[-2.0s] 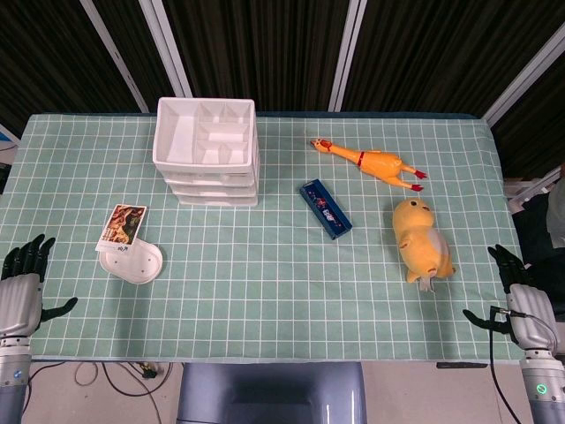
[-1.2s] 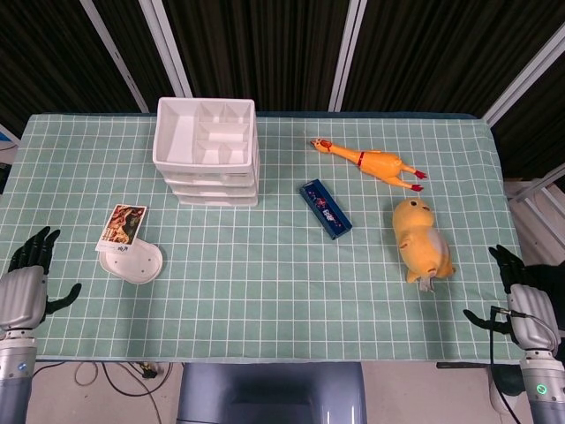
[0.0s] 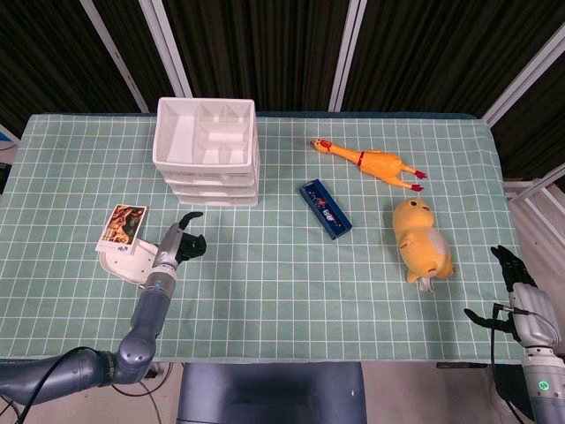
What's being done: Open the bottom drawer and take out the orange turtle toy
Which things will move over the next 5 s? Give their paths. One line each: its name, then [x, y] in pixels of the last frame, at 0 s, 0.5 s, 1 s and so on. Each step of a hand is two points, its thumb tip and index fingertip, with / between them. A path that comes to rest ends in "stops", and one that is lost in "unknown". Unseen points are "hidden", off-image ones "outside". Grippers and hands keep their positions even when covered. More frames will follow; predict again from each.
white plastic drawer cabinet: [207, 151] [207, 151] [207, 151] [207, 151] [207, 151] [213, 152] [215, 158] stops
clear plastic drawer: [218, 186] [218, 186] [218, 186] [218, 186] [218, 186] [223, 187] [225, 194] [225, 202] stops
left robot hand: [202, 236]/[202, 214] [218, 230]/[217, 211] [224, 221]/[223, 204] [227, 218]/[226, 203] [230, 216]/[229, 203] [234, 216]/[236, 204] [235, 223]/[238, 211] [230, 234]/[235, 222] [225, 235]/[232, 217] [219, 228]/[228, 207] [212, 230]/[220, 213]

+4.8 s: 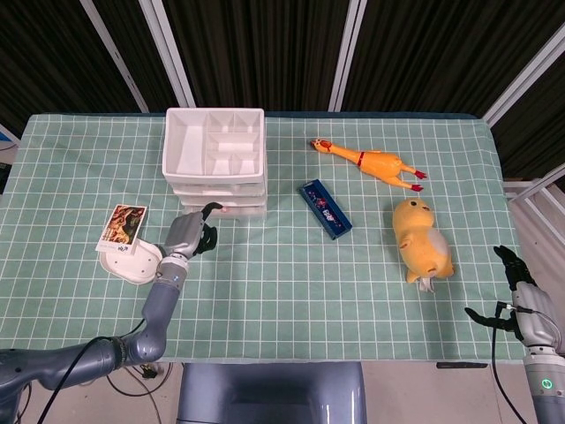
clear plastic drawer: [225, 202] [225, 211] [224, 222] [222, 235] stops
orange turtle toy: [219, 202] [217, 212] [216, 223] [215, 234] [215, 236] [216, 236] [216, 237] [216, 239] [221, 242] [210, 277] [204, 289]
small white eraser: hidden hidden [238, 210] [237, 221] stops
left robot hand: [214, 228]/[222, 207] [209, 234]/[217, 222] [205, 242]/[212, 238] [205, 258]/[210, 245] [204, 245]/[208, 226] [209, 242]/[212, 224] [214, 241]/[217, 227] [215, 238]/[218, 228] [219, 242]/[223, 232] [208, 276]/[212, 267] [200, 293]/[207, 273]

